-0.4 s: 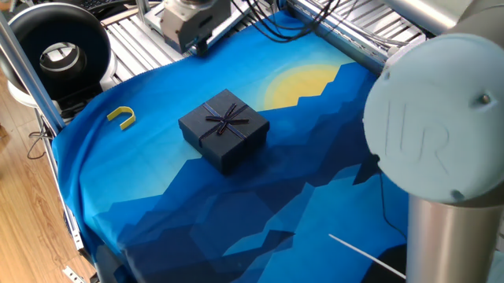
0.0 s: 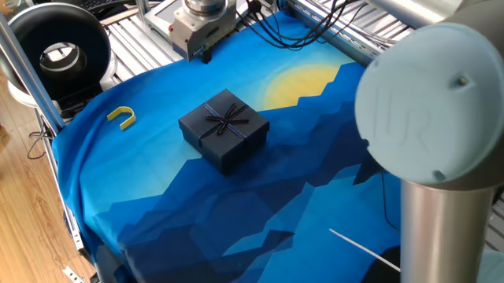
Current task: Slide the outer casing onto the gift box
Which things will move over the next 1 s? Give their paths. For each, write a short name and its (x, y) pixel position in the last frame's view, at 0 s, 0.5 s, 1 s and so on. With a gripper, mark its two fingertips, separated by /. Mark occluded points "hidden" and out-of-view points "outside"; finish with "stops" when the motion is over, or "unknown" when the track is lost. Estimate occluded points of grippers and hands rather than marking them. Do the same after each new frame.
gripper: (205, 61)/(207, 60) (204, 71)/(206, 70) (210, 76)/(212, 75)

